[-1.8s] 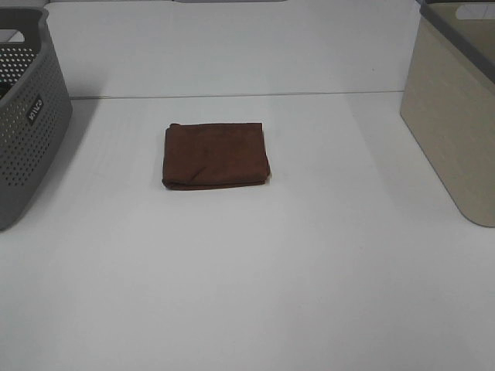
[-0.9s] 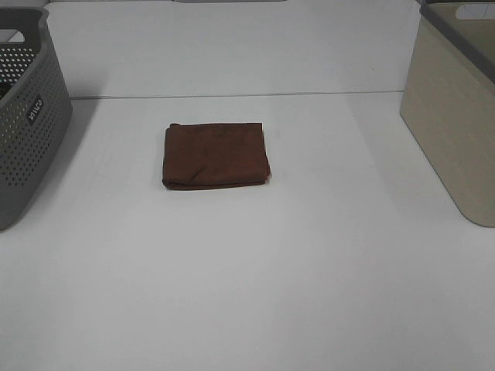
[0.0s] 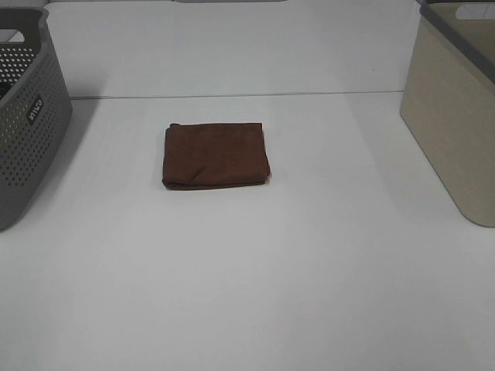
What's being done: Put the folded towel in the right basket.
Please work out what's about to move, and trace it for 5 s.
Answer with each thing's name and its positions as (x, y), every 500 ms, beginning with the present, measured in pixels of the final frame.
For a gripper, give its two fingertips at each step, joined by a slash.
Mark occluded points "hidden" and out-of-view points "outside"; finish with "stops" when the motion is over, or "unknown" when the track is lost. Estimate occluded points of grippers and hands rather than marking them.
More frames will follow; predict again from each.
black robot gripper: outside outside outside outside outside outside outside (363, 34)/(406, 37) (287, 95)/(322, 102) (260, 131)/(290, 142) (246, 139)/(272, 150)

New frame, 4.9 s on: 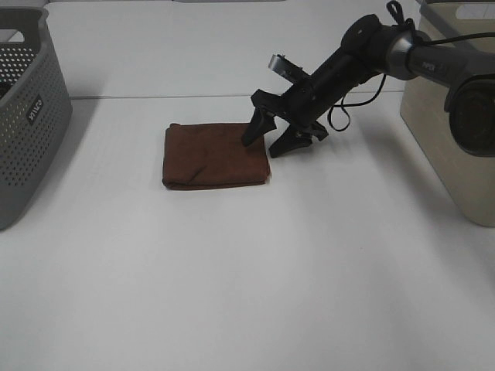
folded brown towel: (216, 156) (235, 121) (254, 85) (330, 41) (433, 16) (492, 52) (492, 52) hidden hidden hidden hidden
black robot gripper: (246, 145)/(273, 156) (250, 104)/(268, 110) (253, 63)/(263, 64) outside outside outside outside outside outside outside outside

